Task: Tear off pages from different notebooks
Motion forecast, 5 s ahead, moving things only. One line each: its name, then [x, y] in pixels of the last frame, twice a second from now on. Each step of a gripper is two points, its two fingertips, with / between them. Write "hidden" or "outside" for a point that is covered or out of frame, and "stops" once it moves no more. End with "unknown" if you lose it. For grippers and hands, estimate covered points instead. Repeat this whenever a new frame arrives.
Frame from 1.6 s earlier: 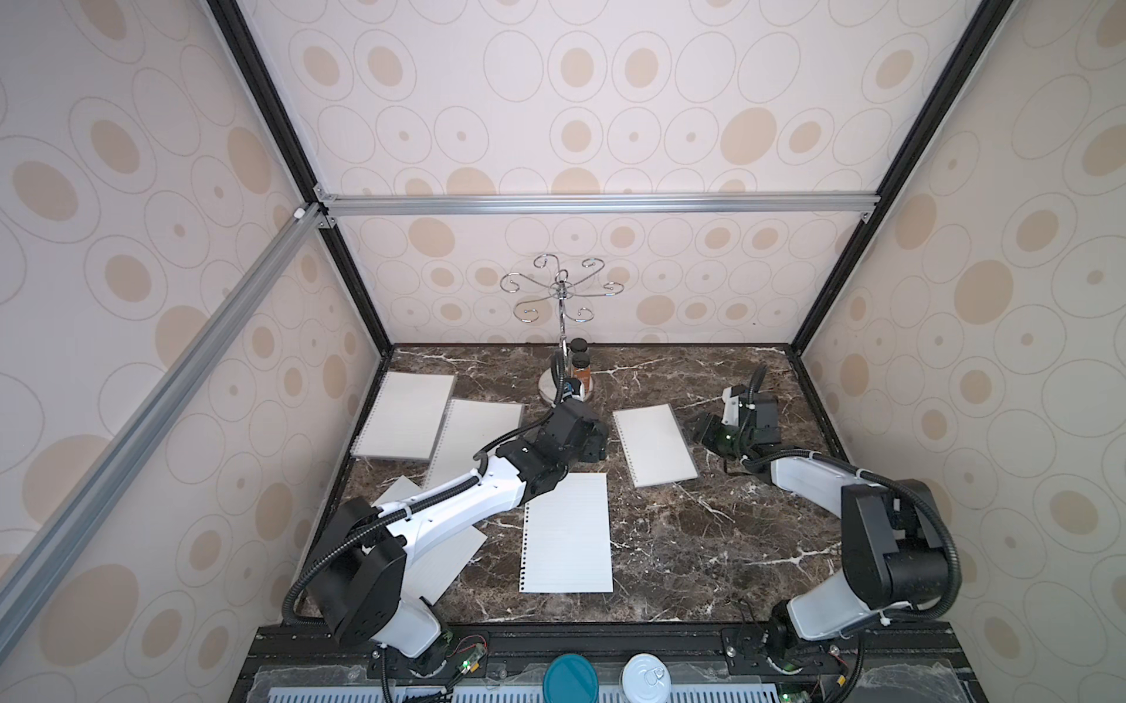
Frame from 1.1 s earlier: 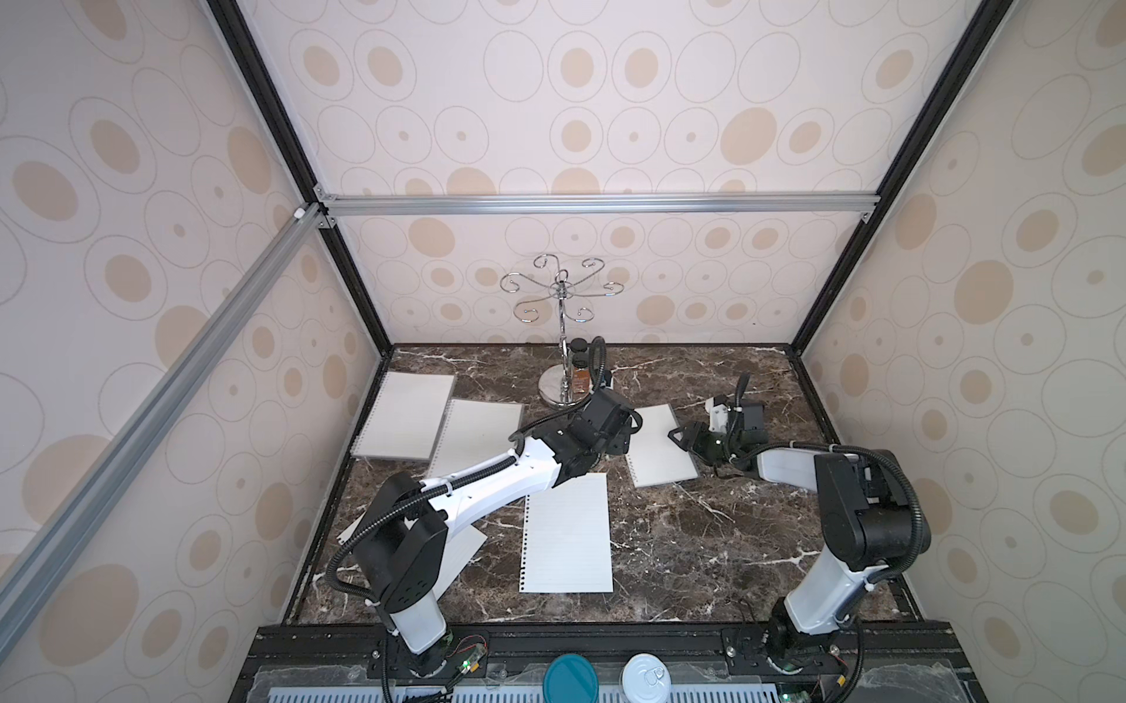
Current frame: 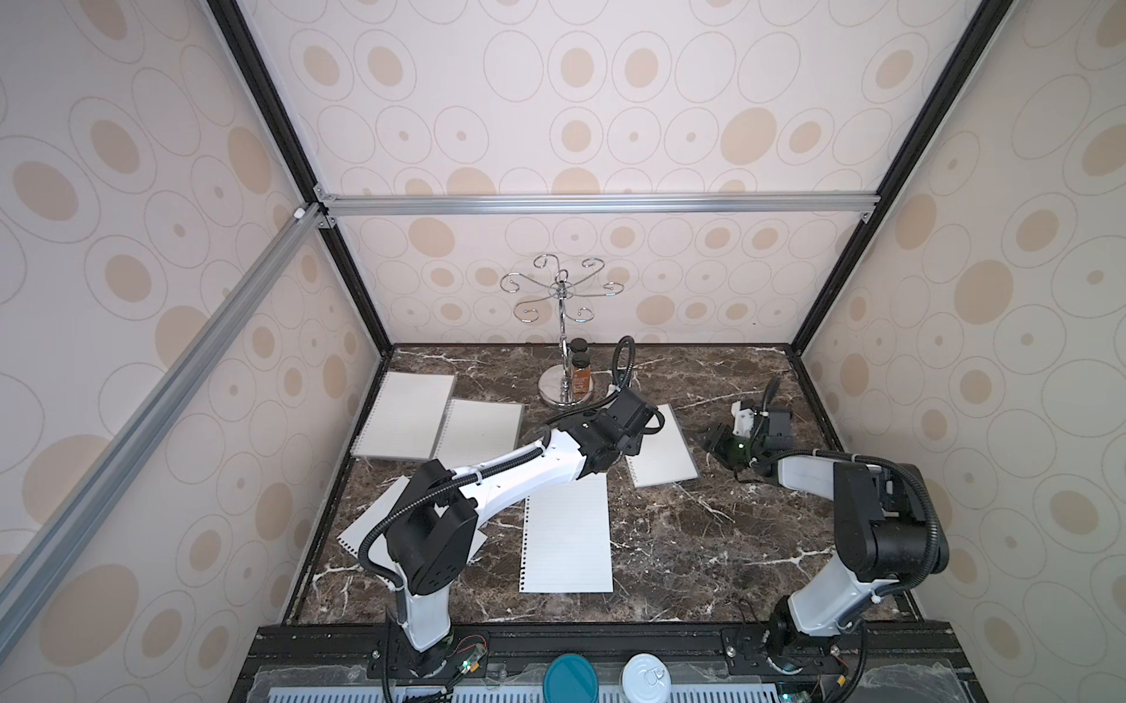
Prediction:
robot's left gripper: [601, 421]/[634, 426] [605, 423]/[637, 427] [607, 423]/[639, 428] [607, 423]/[640, 427] [616, 408]/[649, 414] [636, 371]/[668, 376] [641, 391]/[671, 398] [633, 402]/[661, 410] [639, 410]/[646, 411] [629, 385]/[629, 385] [624, 396]/[624, 396]
robot's right gripper: [692, 435]/[705, 446] [684, 443]/[696, 454] [674, 445]/[686, 455] [668, 443]/[679, 453] [655, 439]/[666, 447] [649, 437]/[656, 442] [653, 434]/[655, 435] [648, 437]/[651, 439] [645, 436]/[653, 440] [662, 432]/[676, 437] [674, 449]/[693, 454]

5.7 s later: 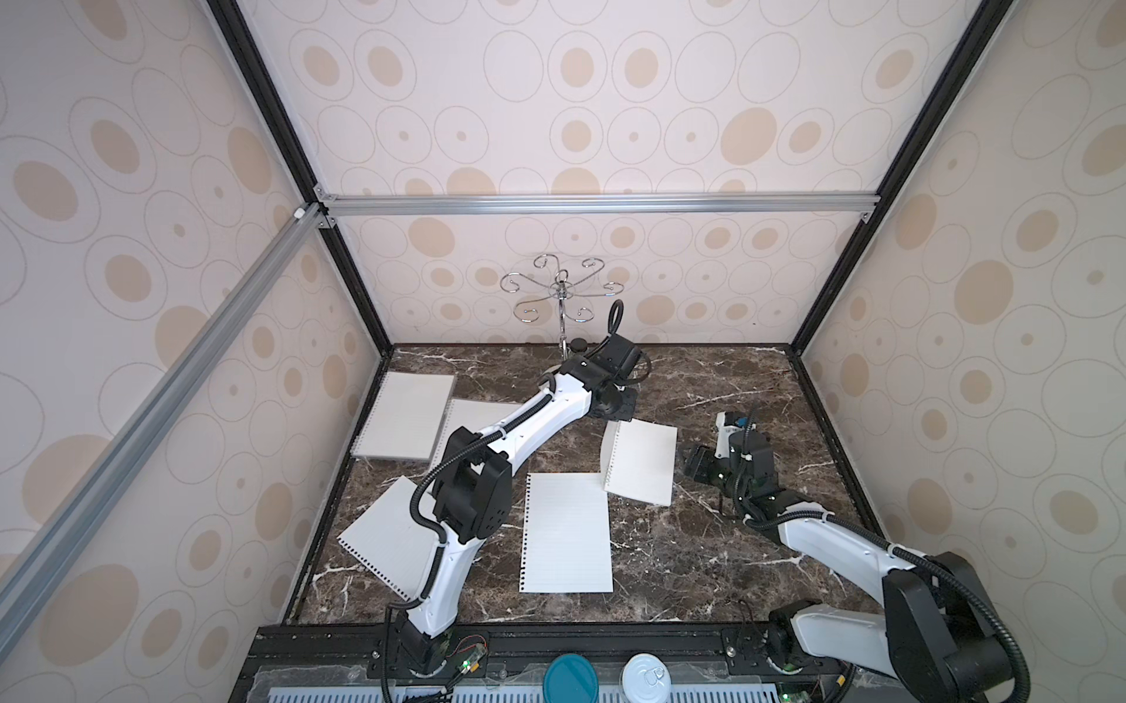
robot's right gripper: [680, 447]/[701, 453] [670, 438]/[688, 443] [670, 442]/[688, 448] [669, 439]/[685, 447] [663, 436]/[677, 445] stops

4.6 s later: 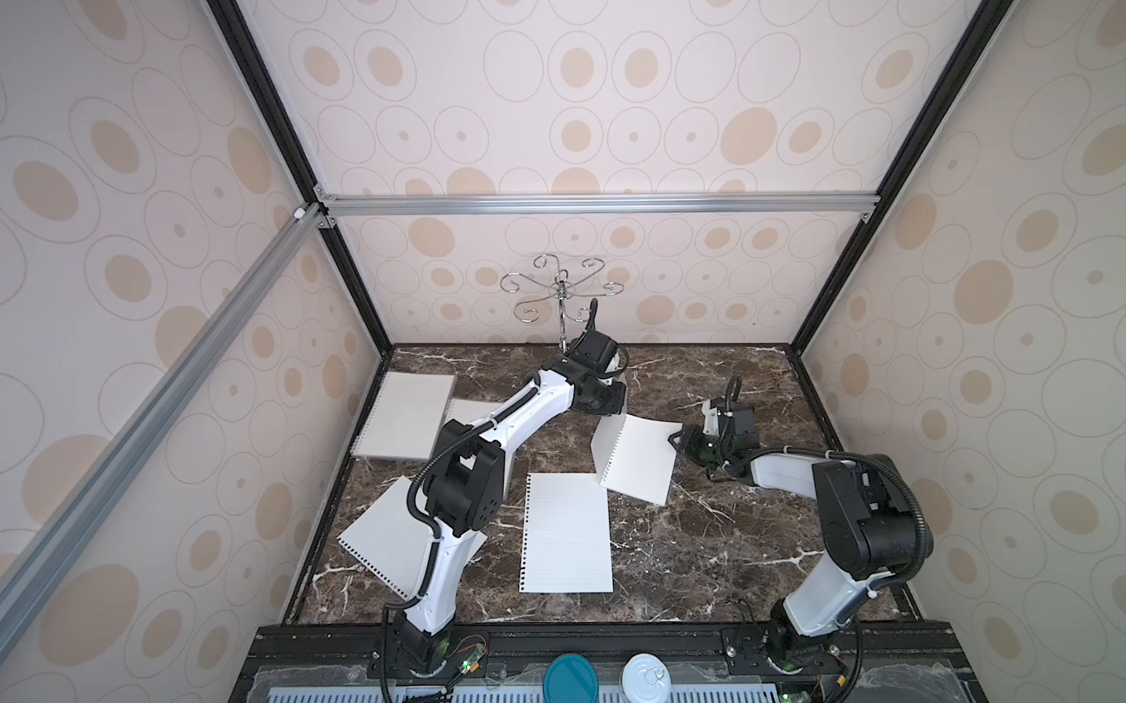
robot's right gripper: [669, 438]/[677, 444] [670, 441]/[677, 445] [670, 445]/[677, 450] [670, 444]/[678, 450] [669, 447]/[677, 453] [670, 447]/[676, 451] [670, 447]/[674, 449] [671, 443]/[671, 443] [668, 442]/[670, 444] [658, 424]/[661, 427] [649, 422]/[654, 427]

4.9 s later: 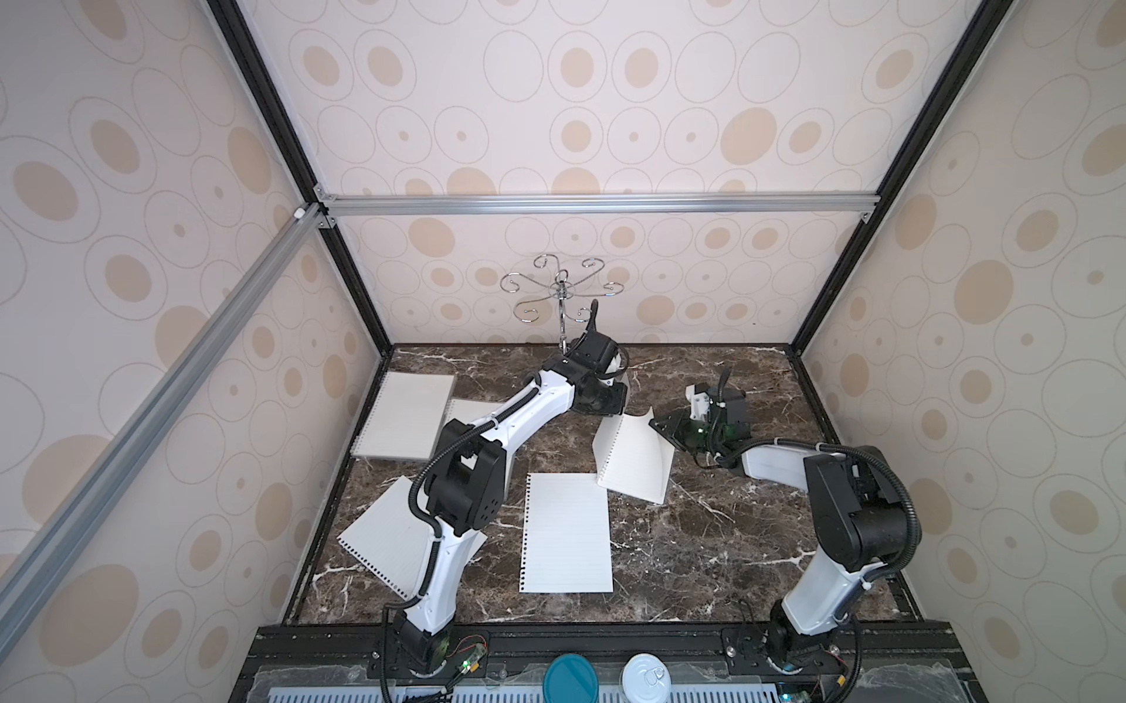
small spiral notebook with translucent cover: [635, 457] [635, 457] [635, 457] [642, 469] [649, 480] [656, 492] [655, 490] [655, 490] [651, 482] stops
robot's left gripper: [618, 409]/[618, 409] [618, 409]/[618, 409] [618, 409]/[618, 409] [621, 409]/[621, 409] [637, 407]/[637, 407] [613, 454]/[613, 454] stops
robot's right gripper: [650, 422]/[655, 427] [631, 425]/[642, 430] [624, 424]/[635, 428] [649, 434]/[661, 438] [677, 405]/[685, 408] [678, 449]/[698, 457] [675, 477]/[704, 483] [676, 484]/[712, 489] [663, 466]/[685, 470] [659, 473]/[691, 478] [665, 476]/[699, 482]

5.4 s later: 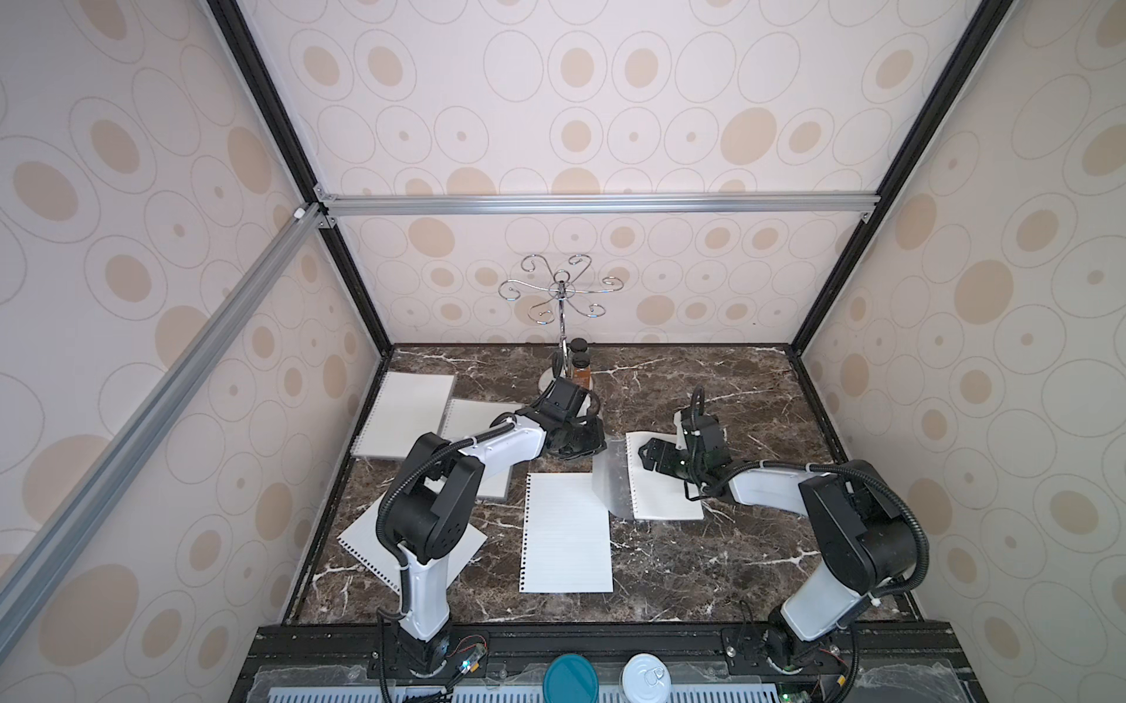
robot's right gripper: [639, 453]/[667, 461] [622, 458]/[647, 466] [616, 474]/[627, 477] [630, 466]/[647, 469] [693, 483]/[722, 493] [692, 492]/[717, 499] [691, 493]/[715, 500] [689, 492]/[712, 499] [679, 485]/[705, 491] [670, 484]/[682, 487] [648, 474]/[679, 480]

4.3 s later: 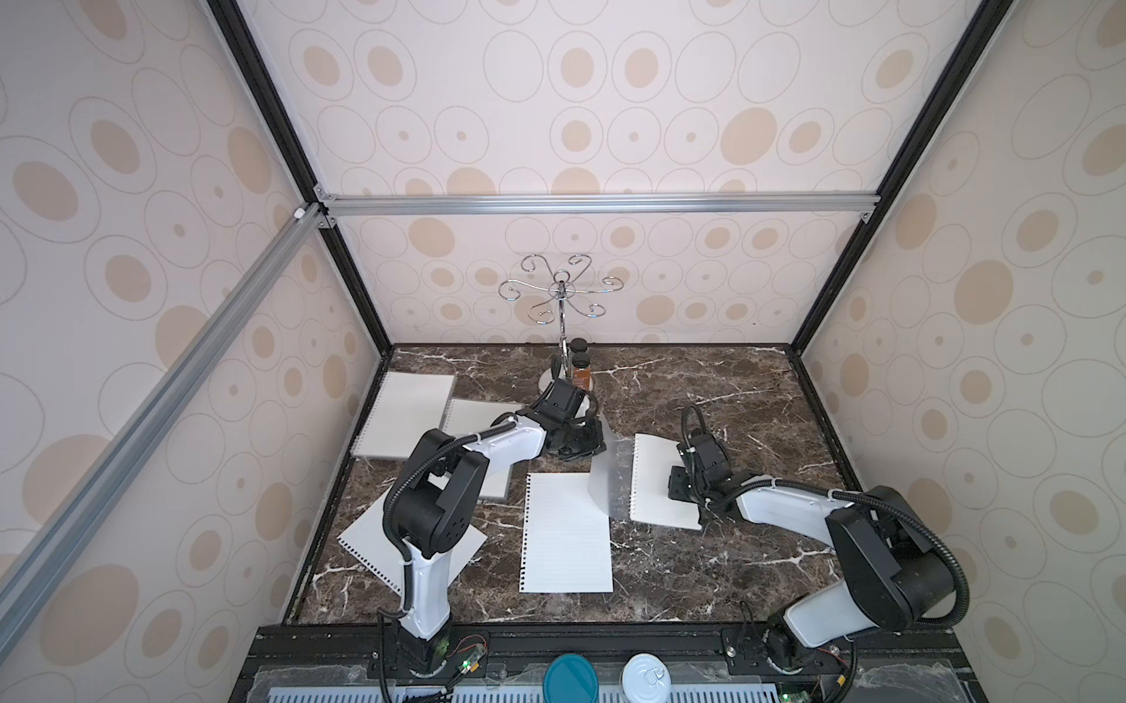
robot's left gripper: [608, 450]/[608, 450] [609, 450]/[609, 450] [609, 449]/[609, 449] [600, 449]/[600, 449] [582, 445]/[582, 445] stops
robot's right gripper: [670, 481]/[686, 484] [658, 484]/[685, 488] [635, 467]/[655, 473] [625, 475]/[642, 481] [667, 445]/[699, 452] [657, 471]/[689, 476] [670, 481]/[695, 493] [667, 477]/[689, 490] [674, 480]/[696, 494] [670, 479]/[690, 493] [662, 470]/[678, 484]

